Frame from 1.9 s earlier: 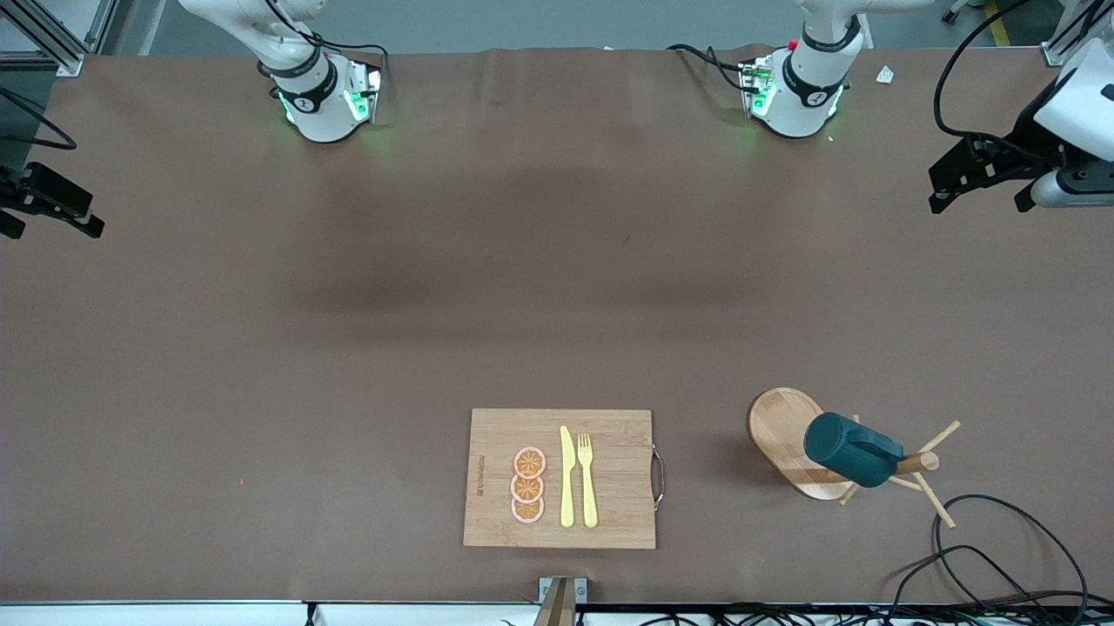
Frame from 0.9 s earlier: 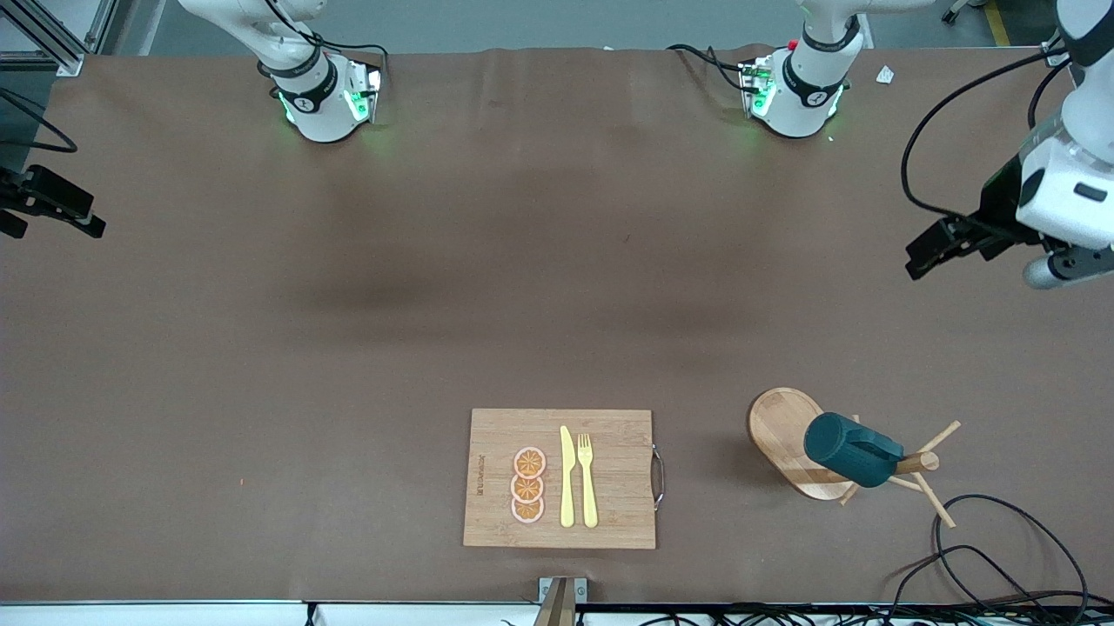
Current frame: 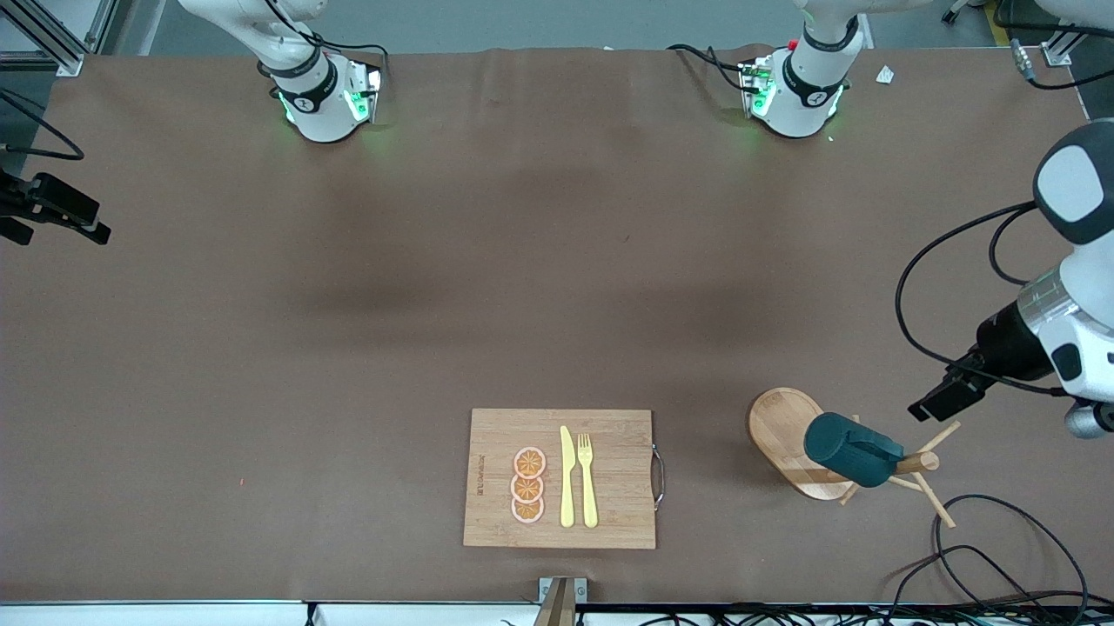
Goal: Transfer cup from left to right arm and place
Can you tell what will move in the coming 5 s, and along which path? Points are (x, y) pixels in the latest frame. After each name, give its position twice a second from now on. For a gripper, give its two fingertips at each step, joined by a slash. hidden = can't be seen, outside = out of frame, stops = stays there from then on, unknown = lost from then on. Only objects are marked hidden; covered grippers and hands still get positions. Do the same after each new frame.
robot's left gripper: (915, 416)/(948, 378) (905, 467)/(915, 419) (899, 477)/(900, 427) (881, 478)/(882, 428) (867, 477)/(869, 428) (859, 476)/(862, 427) (853, 476)/(855, 427) (852, 475)/(853, 433) stops

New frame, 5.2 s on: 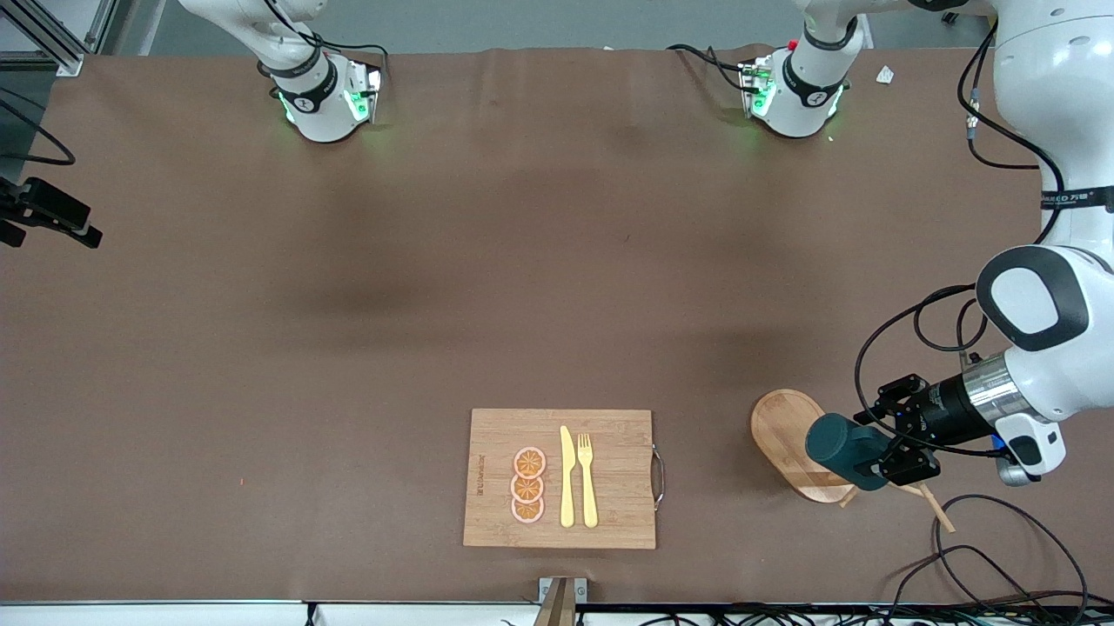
dark teal cup: (853, 450) (853, 449) (853, 448) (855, 447) (854, 444) (796, 420) (676, 382) (589, 345) (549, 314) (534, 318) (528, 309)
robot's left gripper: (858, 471)/(857, 424) (849, 470)/(849, 422) (847, 471)/(846, 425) (847, 471)/(847, 427) (854, 469)/(853, 423) (798, 447)/(801, 400) (659, 400)/(679, 359) (556, 342)/(590, 314) (525, 316)/(563, 298) (512, 322)/(551, 311) (509, 317)/(549, 309)

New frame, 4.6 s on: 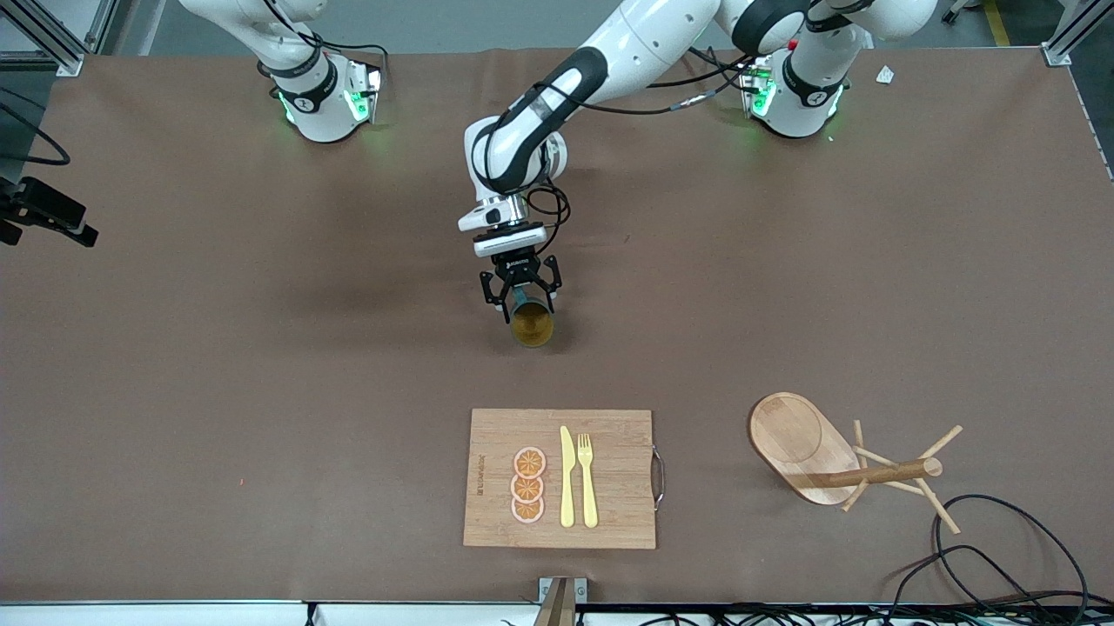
dark teal cup: (531, 315) (527, 308) (527, 308) (527, 308) (527, 308) (527, 308) (527, 308) (527, 308) (527, 308) (525, 310) (467, 339)
robot's left gripper: (510, 321)/(549, 312) (506, 314)/(548, 306) (493, 260)/(534, 249) (484, 175)/(527, 155) (569, 215)/(618, 181) (735, 326)/(785, 286) (903, 362)/(959, 327) (980, 318)/(1044, 292) (954, 276)/(1026, 259) (972, 220)/(1050, 211) (970, 219)/(1048, 211)
robot's right gripper: (19, 238)/(91, 240) (19, 238)/(91, 240) (25, 241)/(96, 242) (76, 264)/(142, 262) (139, 295)/(203, 288) (255, 308)/(313, 304) (398, 312)/(450, 310) (458, 306)/(506, 306) (481, 305)/(524, 306) (499, 309)/(506, 309) (448, 339)/(451, 338)

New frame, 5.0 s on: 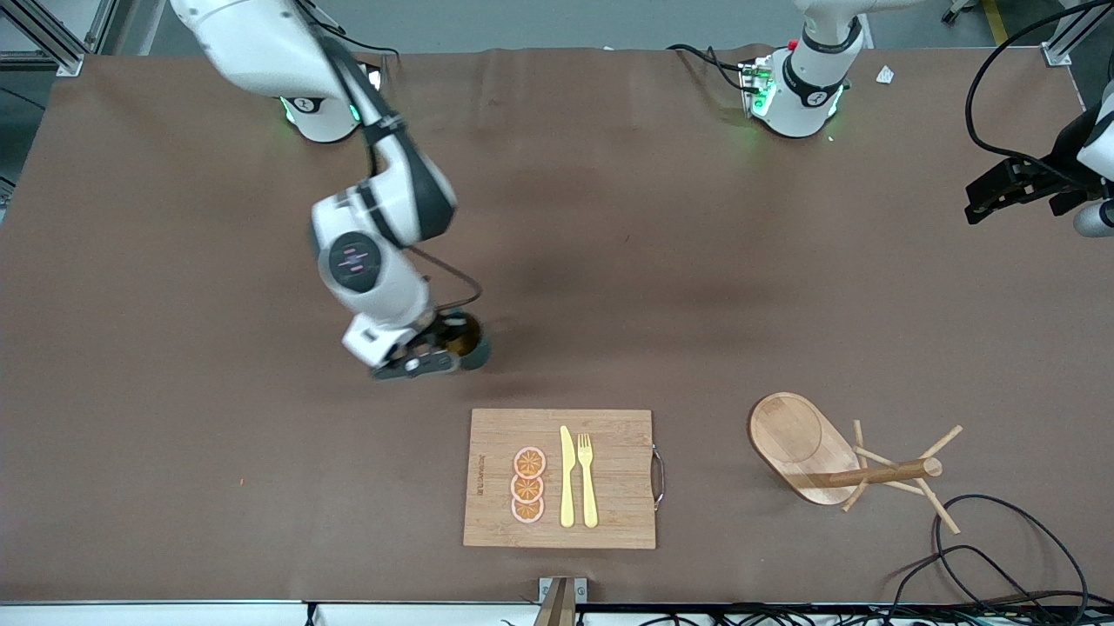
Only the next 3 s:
dark teal cup: (463, 341) (314, 382) (291, 379) (267, 375) (245, 372) stops
robot's left gripper: (969, 219)/(1047, 211) (955, 218)/(1033, 213) (954, 221)/(1033, 216) (953, 226)/(1032, 221) stops
robot's right gripper: (438, 344)/(440, 343) (274, 393)/(277, 392) (207, 384)/(209, 383) (216, 382)/(219, 380) (174, 401)/(211, 385) (85, 356)/(153, 347) (51, 274)/(122, 274)

